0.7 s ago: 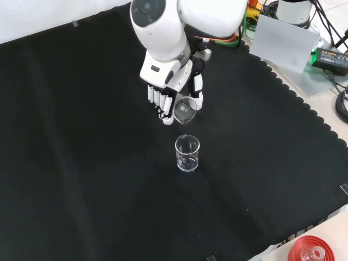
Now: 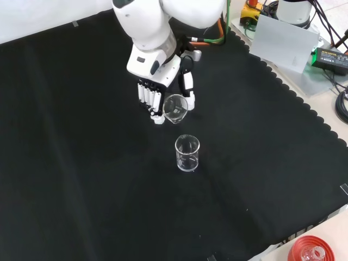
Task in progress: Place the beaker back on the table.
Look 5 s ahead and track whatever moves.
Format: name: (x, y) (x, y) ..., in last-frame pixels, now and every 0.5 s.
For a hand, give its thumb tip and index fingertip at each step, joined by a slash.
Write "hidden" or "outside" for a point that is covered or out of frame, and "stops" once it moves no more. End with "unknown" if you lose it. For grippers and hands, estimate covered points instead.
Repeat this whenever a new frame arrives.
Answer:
clear glass beaker: (175, 108) (166, 110) (157, 112) (151, 116) (147, 123) (142, 129) (141, 130) stops
white five-fingered robot hand: (190, 107)/(160, 121) (182, 110)/(152, 123) (174, 112)/(145, 125) (168, 116)/(139, 129) (164, 122)/(135, 135) (159, 128)/(131, 139) (157, 130)/(129, 140) stops

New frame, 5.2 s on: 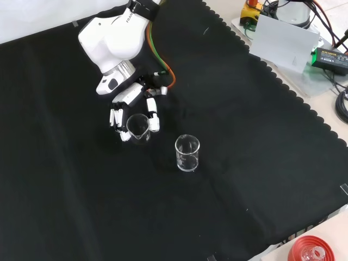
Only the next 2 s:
white five-fingered robot hand: (155, 129)/(128, 138) (156, 128)/(128, 137) (154, 129)/(124, 139) (153, 127)/(116, 135) (153, 118)/(116, 125)

